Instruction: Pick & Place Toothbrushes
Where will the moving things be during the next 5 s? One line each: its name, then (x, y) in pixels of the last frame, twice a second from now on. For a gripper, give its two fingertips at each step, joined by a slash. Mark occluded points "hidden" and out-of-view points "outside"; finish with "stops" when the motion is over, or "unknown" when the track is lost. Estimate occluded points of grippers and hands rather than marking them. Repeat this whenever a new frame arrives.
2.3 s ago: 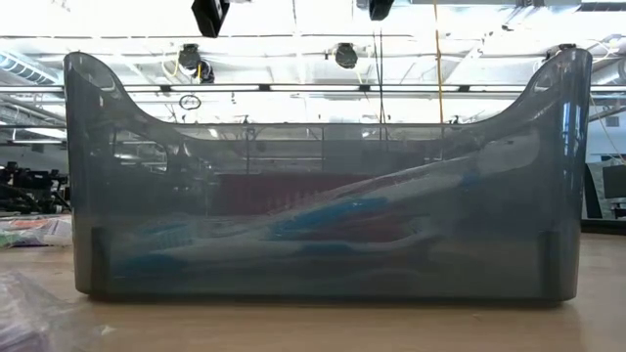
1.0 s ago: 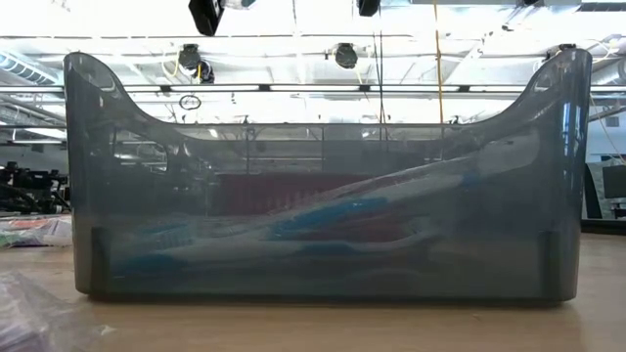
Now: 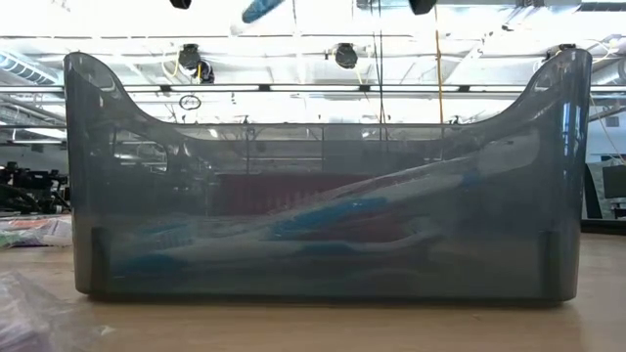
blue wrapped toothbrush: (269, 4) (246, 18) (249, 35) (340, 119) (299, 130) (258, 140) (233, 147) stops
pink wrapped toothbrush: (37, 226) (37, 226) (37, 226) (37, 226) (37, 226) (37, 226) (37, 226) (37, 226) (37, 226) (39, 220) (47, 186)
robot's left gripper: outside outside outside outside outside (179, 117)/(180, 115) (141, 177)/(142, 177) (132, 200)/(136, 200) (111, 224)/(115, 228) (103, 242)/(104, 244) (138, 197)/(138, 197)
robot's right gripper: outside outside outside outside/(313, 22) outside/(312, 18) outside/(314, 7) outside/(312, 5) outside/(312, 5) outside/(312, 5) outside/(312, 4) outside/(309, 9)

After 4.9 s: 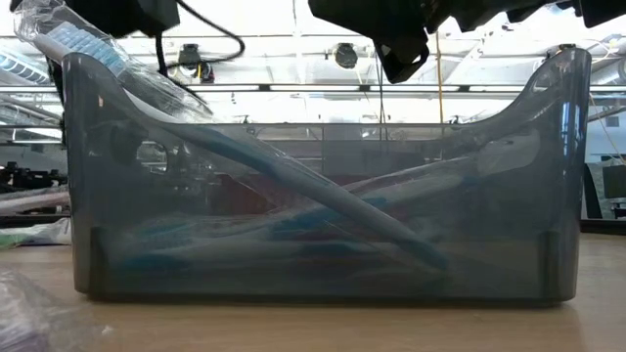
pink wrapped toothbrush: (44, 198) (61, 138) (117, 52) (127, 48) (129, 46) (130, 45) (129, 46) (128, 43) (168, 50) (237, 64) (305, 78)
robot's left gripper: (128, 209)/(128, 209) (187, 104)/(188, 103) outside outside outside outside outside outside outside outside outside
robot's right gripper: outside/(311, 6) outside/(291, 13) outside outside outside outside outside outside outside outside outside

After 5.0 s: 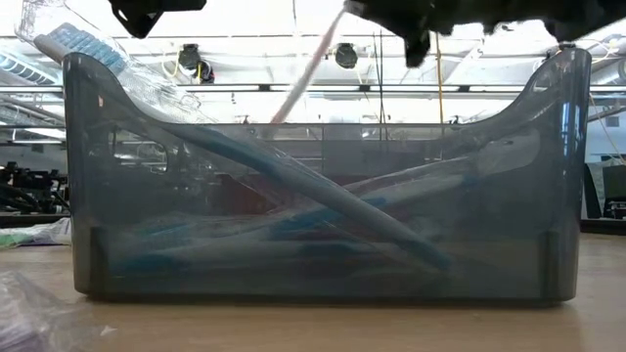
pink wrapped toothbrush: (305, 78) (325, 98) (321, 113) (320, 113) hidden hidden hidden hidden hidden hidden hidden
purple wrapped toothbrush: (44, 235) (44, 235) (44, 235) (44, 235) (44, 235) (44, 235) (44, 235) (44, 235) (44, 233) (44, 231) (99, 183)
robot's left gripper: outside outside outside outside outside (169, 79)/(151, 57) (114, 149)/(105, 146) (92, 195)/(52, 210) (98, 227)/(53, 248) (74, 243)/(71, 244) (135, 166)/(134, 166)
robot's right gripper: outside (361, 24)/(361, 29) (344, 64)/(344, 69) (339, 72)/(340, 81) (335, 73)/(340, 98) (337, 61)/(341, 86) (346, 26)/(344, 56) stops

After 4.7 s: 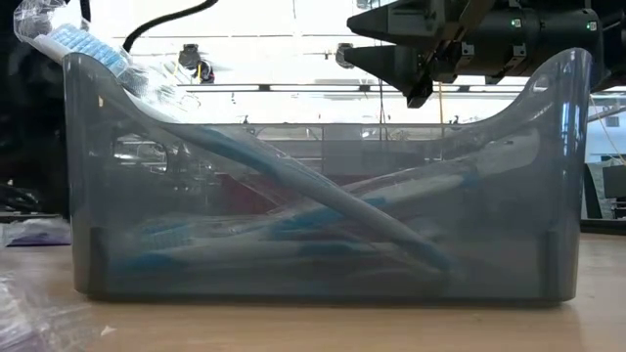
purple wrapped toothbrush: (44, 231) (135, 151) (226, 72) (253, 53) (254, 53) (259, 63) (266, 78) (274, 93) (282, 111) (291, 130) (297, 146)
robot's left gripper: (85, 234)/(84, 235) (181, 106)/(181, 106) (265, 19)/(265, 19) (293, 3)/(293, 3) (293, 3)/(293, 3) (289, 1)/(289, 0) (258, 5)/(258, 1) (204, 31)/(200, 23) (192, 17)/(185, 8) stops
robot's right gripper: (346, 27)/(344, 56) (346, 26)/(344, 56) outside/(309, 24) outside/(301, 10) outside outside outside/(299, 2) (297, 44)/(298, 47) (314, 57)/(316, 60) (323, 84)/(324, 87) (313, 104)/(314, 107)

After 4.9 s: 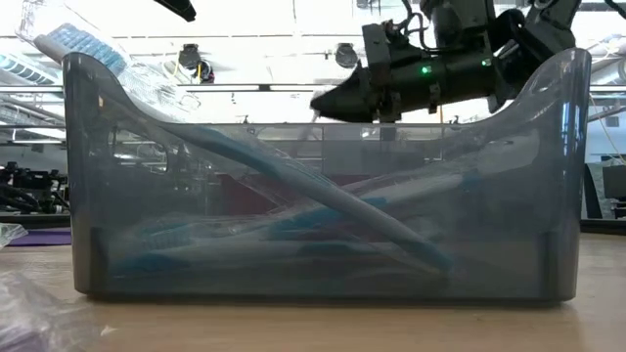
purple wrapped toothbrush: (297, 145) (297, 150) (309, 150) hidden hidden hidden hidden hidden hidden hidden hidden
green wrapped toothbrush: (7, 235) (7, 235) (7, 235) (7, 235) (7, 235) (6, 234) (5, 233) (4, 232) (21, 222) (85, 104) (172, 60)
robot's left gripper: (193, 16)/(187, 8) (193, 17)/(187, 8) (192, 17)/(185, 8) (183, 20)/(174, 9) (46, 130)/(10, 126) (14, 201)/outside outside outside outside (110, 78)/(110, 78) outside
robot's right gripper: (314, 106)/(316, 109) (311, 106)/(318, 118) (314, 112)/(329, 127) (328, 85)/(340, 99) (329, 71)/(339, 88) (330, 66)/(338, 83) (330, 66)/(338, 83) (331, 71)/(339, 87) (331, 71)/(339, 87) (331, 70)/(339, 87) (329, 28)/(332, 52)

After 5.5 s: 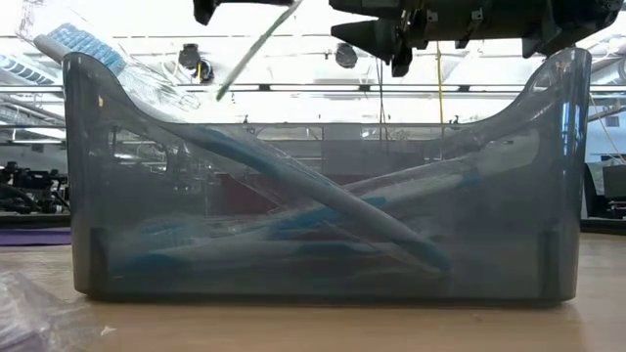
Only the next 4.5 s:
green wrapped toothbrush: (263, 40) (291, 59) (298, 69) (305, 80) (311, 91) (330, 116) (329, 134) (324, 140) (327, 140) hidden
robot's left gripper: outside (319, 15)/(319, 15) (324, 28)/(324, 28) (317, 34)/(319, 30) (262, 52)/(265, 39) (252, 65)/(256, 56) (258, 78)/(265, 75) (245, 104)/(251, 108) (229, 121)/(236, 128) (208, 152)/(212, 160)
robot's right gripper: (329, 3)/(332, 30) outside/(332, 25) (331, 9)/(331, 11) (331, 16)/(331, 17) (338, 38)/(338, 39) (350, 77)/(351, 78) (337, 111)/(338, 111) (334, 105)/(334, 106) (332, 101)/(335, 110) (331, 99)/(334, 109)

